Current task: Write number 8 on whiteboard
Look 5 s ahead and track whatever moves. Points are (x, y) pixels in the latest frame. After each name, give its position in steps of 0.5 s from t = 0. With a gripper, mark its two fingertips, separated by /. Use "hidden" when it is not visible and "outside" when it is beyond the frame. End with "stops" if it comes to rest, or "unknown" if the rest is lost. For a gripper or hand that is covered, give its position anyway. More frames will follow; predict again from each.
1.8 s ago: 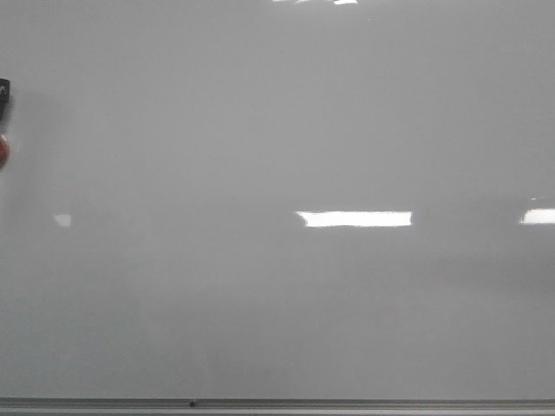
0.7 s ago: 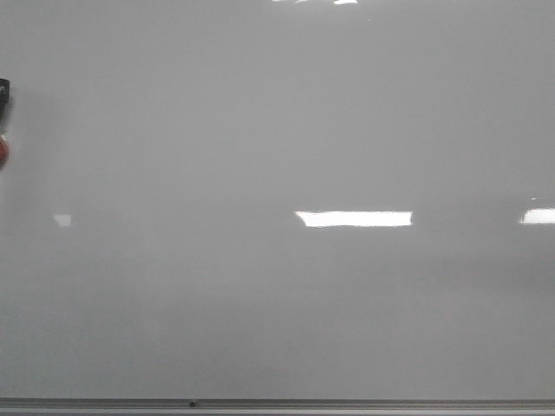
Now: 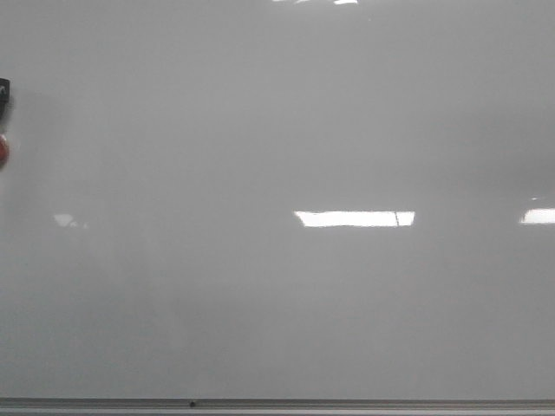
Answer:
black marker with red magnet: (2, 146) (2, 146) (2, 146) (2, 146) (2, 146) (2, 146) (2, 141) hidden (4, 54) (126, 72) (259, 93)
robot's left gripper: outside outside outside outside outside outside/(6, 184) outside outside outside (98, 99)/(101, 105) (218, 147)/(217, 157)
robot's right gripper: outside outside outside outside outside outside outside outside outside outside (457, 117)/(456, 92)

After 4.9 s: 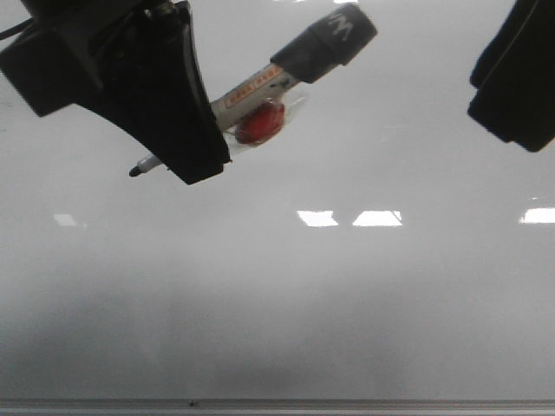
black marker with red magnet: (258, 91) (264, 98) (271, 106) (272, 105) (306, 97) (470, 61) (448, 58) (407, 67) (394, 100) (389, 135) (395, 104)
robot's left gripper: (206, 141)/(206, 151) (225, 150)/(223, 162) (226, 150)/(223, 162) (226, 149)/(224, 161) (191, 69)/(188, 100) outside outside outside outside stops
robot's right gripper: (490, 102)/(499, 84) (342, 102)/(359, 83) (304, 102)/(329, 90) (307, 91)/(317, 88) (345, 79)/(353, 74) (538, 40)/(553, 41) (471, 45)/(489, 46) (425, 56)/(443, 56) (408, 92)/(424, 91) (394, 148)/(411, 145) (417, 119)/(434, 118)

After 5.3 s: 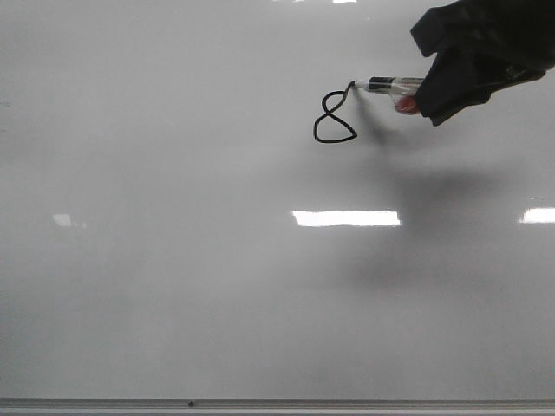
black marker with red magnet: (406, 88) (440, 99) (459, 104) (460, 106) (390, 97) (138, 46) (7, 41) (4, 80) (2, 117) stops
robot's left gripper: outside (24, 40)/(31, 56) (287, 105)/(296, 131) (371, 105)/(386, 131) (368, 122)/(372, 132) (58, 13)/(68, 18) outside outside outside outside outside
robot's right gripper: (422, 98)/(439, 98) (472, 111)/(477, 104) (536, 107)/(526, 99) (537, 108)/(526, 100) (548, 114)/(529, 99) outside outside outside outside outside outside

